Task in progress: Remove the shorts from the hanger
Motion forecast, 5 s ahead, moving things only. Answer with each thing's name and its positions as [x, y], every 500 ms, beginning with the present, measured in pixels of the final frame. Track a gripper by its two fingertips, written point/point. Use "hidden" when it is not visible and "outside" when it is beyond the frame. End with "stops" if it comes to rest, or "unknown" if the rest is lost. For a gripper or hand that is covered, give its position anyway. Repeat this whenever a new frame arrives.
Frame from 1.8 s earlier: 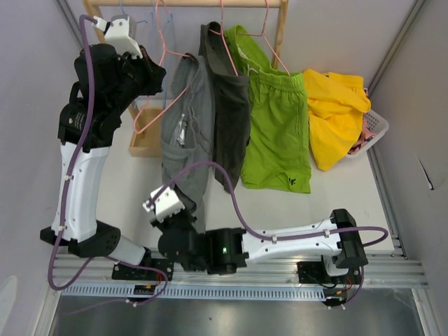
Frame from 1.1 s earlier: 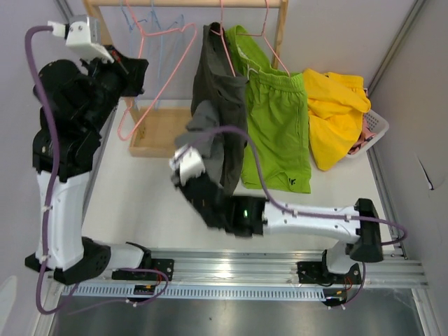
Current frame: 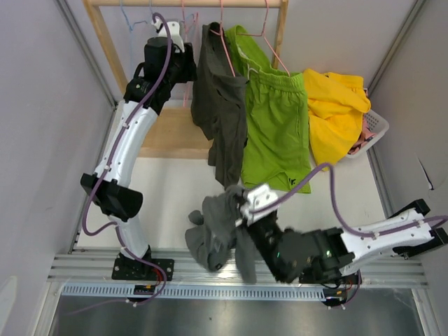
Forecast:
gray shorts: [221, 232] [333, 92] [329, 105] [337, 112] [341, 114] stops
dark olive shorts: [223, 104] [224, 104] [224, 104] [224, 104] [224, 104] [224, 104] [220, 99] [214, 95] [208, 91] [206, 97] [203, 103]
pink wire hanger: [218, 50] [220, 50] [220, 50] [220, 50] [220, 50] [220, 50] [224, 44] [222, 42] [210, 43] [202, 46] [198, 52]
robot's left gripper: [179, 67]/[195, 67] [159, 85]/[188, 84] [163, 111]/[189, 111] [170, 104]/[196, 106] [200, 50]/[227, 50] [215, 57]/[239, 55] [233, 57]/[233, 57] [227, 57]/[227, 57] [214, 59]/[214, 59] [209, 62]/[209, 62] [202, 64]/[202, 64]
robot's right gripper: [238, 189]/[238, 189] [392, 26]/[392, 27] outside [377, 30]/[393, 40] [336, 101]/[362, 115] [368, 129]/[396, 146] [363, 139]/[392, 154] [328, 126]/[356, 130] [218, 140]/[249, 126] [197, 134]/[226, 124] [196, 156]/[196, 156]

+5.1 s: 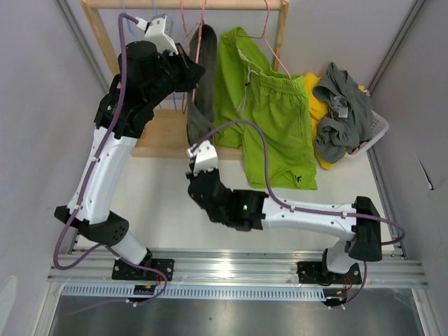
dark olive shorts: [202, 104] [227, 145] [225, 158] [227, 173] [225, 191] [225, 192] [228, 194] [278, 182] [357, 102] [364, 75] [345, 100]
pink wire hanger: [197, 53] [200, 87] [189, 113] [188, 90] [200, 59] [200, 49] [202, 52] [211, 53] [208, 53] [206, 53] [211, 53]
robot's left gripper: [202, 68]/[202, 68] [201, 76]/[201, 76] [190, 106]/[190, 106] [184, 83]/[184, 83] [198, 55]/[198, 55] [199, 40]/[199, 40] [197, 65]/[209, 65] [170, 98]/[198, 97] [177, 134]/[202, 137] [186, 148]/[208, 153] [214, 102]/[238, 108]
robot's right gripper: [196, 169]/[196, 169] [215, 221]/[216, 220] [229, 178]/[229, 178] [227, 186]/[227, 186] [230, 219]/[231, 219] [233, 218]/[233, 218] [244, 214]/[244, 214] [293, 136]/[294, 136] [408, 35]/[409, 36] [393, 5]/[394, 5] [341, 107]/[363, 122]

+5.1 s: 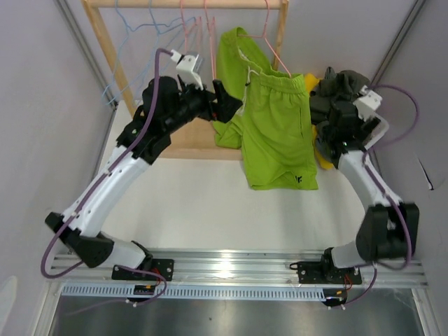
lime green shorts: [265, 116] [265, 116] [266, 116] [266, 116] [263, 118] [255, 130] [247, 137] [250, 130] [248, 117] [244, 120] [239, 126]
robot's left gripper: [218, 96]/[241, 102] [262, 63]/[285, 65] [278, 70]/[300, 70] [288, 66]/[292, 66] [288, 68]/[290, 68] [262, 77]/[263, 77] [246, 82]/[271, 83] [254, 69]/[279, 70] [275, 77]/[277, 77] [260, 76]/[261, 76] [256, 76]/[257, 76]
robot's right gripper: [344, 111]/[365, 127] [385, 149]/[405, 173] [367, 161]/[388, 181] [362, 162]/[384, 181] [361, 164]/[383, 182] [352, 162]/[372, 177] [332, 145]/[356, 155] [329, 150]/[353, 160] [326, 154]/[350, 163] [274, 149]/[299, 146] [233, 136]/[258, 131]

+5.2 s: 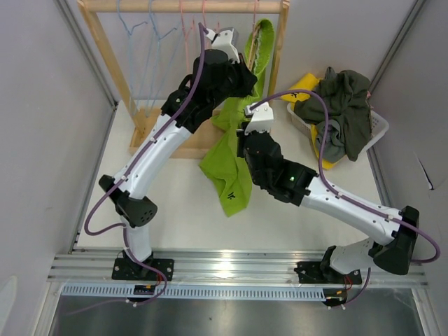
lime green shorts: [238, 127] [240, 137] [242, 151] [246, 163] [266, 174] [305, 165] [339, 111] [353, 100] [339, 116] stops
pink wire hanger: [209, 57] [210, 57] [209, 56] [208, 56] [208, 56] [209, 54] [207, 53] [204, 52] stops
pink wire hanger: [254, 48] [247, 60] [234, 74] [223, 71] [234, 51] [231, 53] [237, 53] [228, 53] stops
robot's left gripper: [254, 78]/[255, 78] [251, 73]/[251, 73] [237, 96]/[237, 96] [215, 71]/[216, 71] [234, 63]/[235, 63] [223, 77]/[234, 75] [214, 106]/[237, 105] [204, 129]/[225, 131] [175, 130]/[201, 131] [133, 158]/[161, 158] [112, 181]/[140, 178]
robot's right gripper: [243, 130]/[244, 130] [229, 183]/[229, 183] [253, 148]/[253, 148] [274, 141]/[274, 141] [313, 156]/[313, 156] [333, 121]/[333, 121] outside [368, 33]/[368, 33] [340, 89]/[364, 105] [345, 159]/[369, 163] [328, 188]/[353, 187]

